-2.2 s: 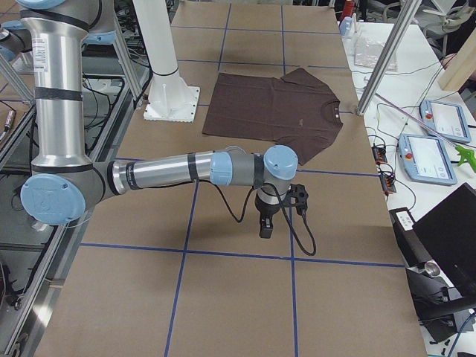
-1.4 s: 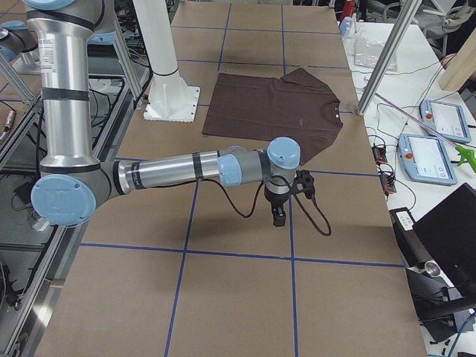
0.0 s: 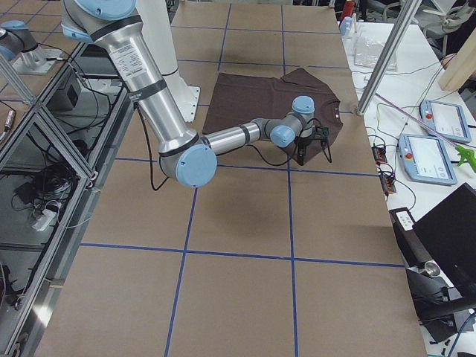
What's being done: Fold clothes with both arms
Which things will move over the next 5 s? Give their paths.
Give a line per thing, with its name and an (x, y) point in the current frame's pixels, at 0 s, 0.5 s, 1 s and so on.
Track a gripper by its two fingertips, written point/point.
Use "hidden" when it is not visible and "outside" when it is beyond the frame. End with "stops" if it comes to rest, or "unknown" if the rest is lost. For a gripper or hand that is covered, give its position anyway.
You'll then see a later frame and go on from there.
robot's left gripper: outside outside outside outside outside outside outside outside (283, 8)/(279, 12) (292, 31)/(292, 37) (300, 51)/(301, 58)
robot's right gripper: (303, 152)/(301, 164) (304, 155)/(302, 165) (303, 157)/(301, 167) (301, 160)/(300, 167) (302, 161)/(301, 167) (303, 156)/(303, 156) (307, 129)/(307, 129) (306, 119)/(306, 120) (302, 103)/(300, 116) (295, 109)/(291, 126) (295, 120)/(290, 138)

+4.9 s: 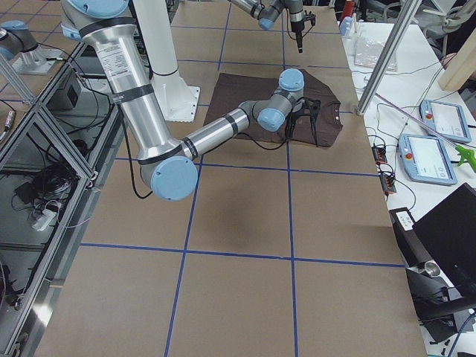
robot's left gripper: (299, 47)/(300, 54) (300, 62)/(301, 69) (300, 67)/(301, 72) (301, 71)/(301, 72) (304, 71)/(304, 71) (306, 82)/(306, 83) (305, 87)/(306, 87) (288, 78)/(289, 83) (273, 71)/(274, 75) stops
robot's right gripper: (295, 119)/(290, 136) (295, 122)/(289, 140) (294, 123)/(289, 141) (294, 124)/(289, 142) (294, 124)/(289, 142) (295, 126)/(290, 144) (295, 126)/(290, 144) (284, 115)/(278, 132) (244, 112)/(237, 125) (220, 116)/(211, 127) (210, 122)/(200, 131)

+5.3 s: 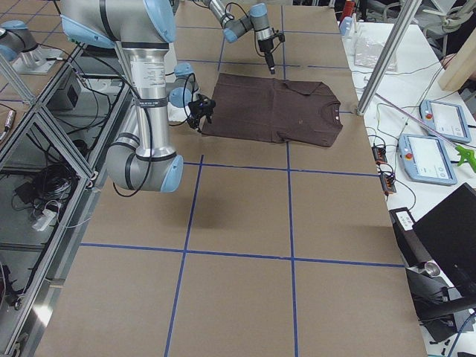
dark brown T-shirt: (273, 110) (273, 110) (273, 110) (274, 110) (274, 110) (274, 110) (274, 110) (269, 107) (264, 105) (266, 105) (274, 106)
robot's left gripper: (271, 71)/(273, 75) (271, 71)/(273, 74) (267, 67)/(270, 70) (238, 68)/(241, 72) (222, 71)/(225, 77) (219, 71)/(222, 77) (219, 74)/(220, 76) (218, 70)/(218, 70) (206, 59)/(206, 59) (216, 59)/(216, 59) (258, 65)/(258, 65)
robot's right gripper: (209, 125)/(199, 133) (204, 131)/(201, 134) (202, 130)/(202, 130) (205, 126)/(204, 126) (206, 126)/(206, 126) (206, 124)/(206, 124) (206, 124)/(206, 124) (207, 124)/(207, 124) (201, 119)/(201, 120) (219, 113)/(219, 113) (262, 119)/(262, 119)

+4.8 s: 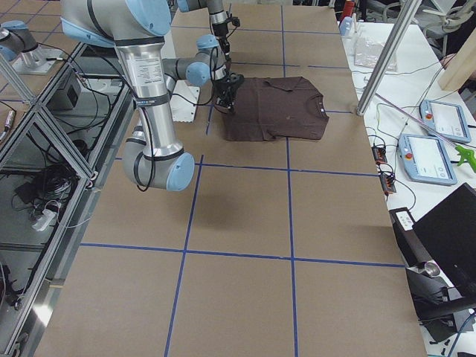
dark brown T-shirt: (269, 106) (279, 106) (289, 107) stops
robot's left gripper: (239, 62)/(239, 62) (274, 64)/(274, 64) (288, 65)/(288, 65) (295, 68)/(295, 68) (298, 70)/(298, 70) stops
robot's right gripper: (243, 113)/(243, 113) (280, 124)/(280, 125) (304, 126)/(304, 126) (313, 128)/(313, 129) (316, 136)/(316, 136) (318, 128)/(315, 134) (300, 122)/(295, 132) (274, 127)/(267, 137) (266, 130)/(258, 140) (265, 133)/(259, 142) (263, 138)/(261, 139)

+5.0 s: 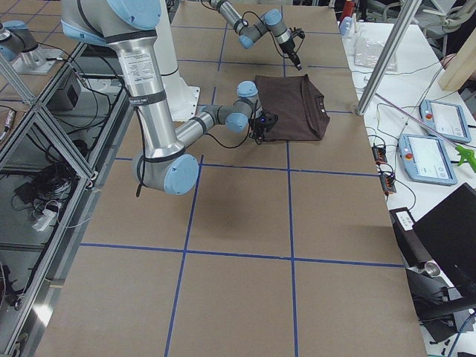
dark brown T-shirt: (292, 108) (266, 114) (242, 121) (238, 121) (234, 121) (234, 121) (234, 121) (234, 121) (250, 115) (266, 109) (274, 106)
robot's left gripper: (297, 68)/(300, 70) (296, 68)/(298, 69) (289, 69)/(291, 70) (273, 68)/(276, 69) (252, 77)/(256, 79) (238, 80)/(241, 83) (235, 83)/(238, 86) (240, 83)/(240, 83) (257, 75)/(257, 75) (295, 73)/(295, 73) (306, 69)/(310, 73)
robot's right gripper: (262, 138)/(261, 139) (238, 123)/(237, 124) (191, 117)/(191, 117) (198, 112)/(191, 119) (230, 105)/(218, 119) (238, 107)/(227, 121) (239, 109)/(227, 123) (239, 110)/(227, 124) (239, 108)/(228, 122) (243, 108)/(232, 122) (247, 106)/(237, 120)

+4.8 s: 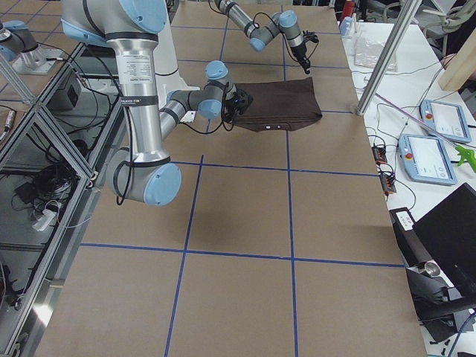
robot's left gripper: (308, 73)/(309, 73) (299, 65)/(304, 67) (294, 64)/(299, 67) (293, 65)/(298, 67) (293, 64)/(298, 66) (293, 59)/(297, 61) (302, 41)/(306, 43) (315, 21)/(318, 24) (315, 16)/(318, 18) (310, 18)/(313, 20) (303, 32)/(306, 35)
robot's right gripper: (245, 108)/(234, 122) (246, 105)/(237, 119) (237, 110)/(234, 122) (232, 118)/(233, 129) (232, 130)/(234, 141) (238, 117)/(238, 130) (243, 113)/(242, 126) (250, 101)/(248, 114) (250, 97)/(247, 111) (250, 97)/(244, 111) (245, 100)/(238, 113)

